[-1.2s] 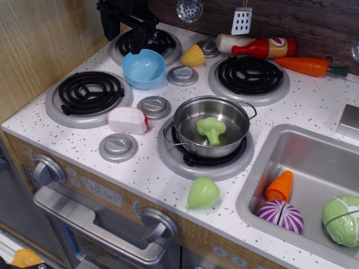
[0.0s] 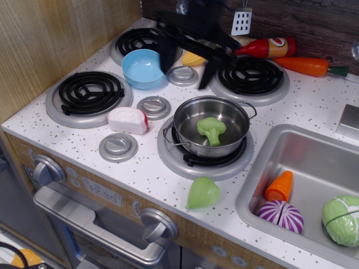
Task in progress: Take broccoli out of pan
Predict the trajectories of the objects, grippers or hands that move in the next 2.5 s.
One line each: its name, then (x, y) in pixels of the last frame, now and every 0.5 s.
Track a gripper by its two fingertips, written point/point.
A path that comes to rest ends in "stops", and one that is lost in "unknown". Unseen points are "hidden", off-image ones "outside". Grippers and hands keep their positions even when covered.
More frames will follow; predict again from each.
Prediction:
green toy broccoli: (211, 129) (211, 129) (211, 129) (211, 130) (209, 130) (204, 86)
black robot gripper: (165, 73)/(201, 89) (181, 104)/(217, 119) (193, 121)/(228, 135) (193, 129)/(227, 142) (190, 134)/(223, 145) (185, 86)/(215, 99)

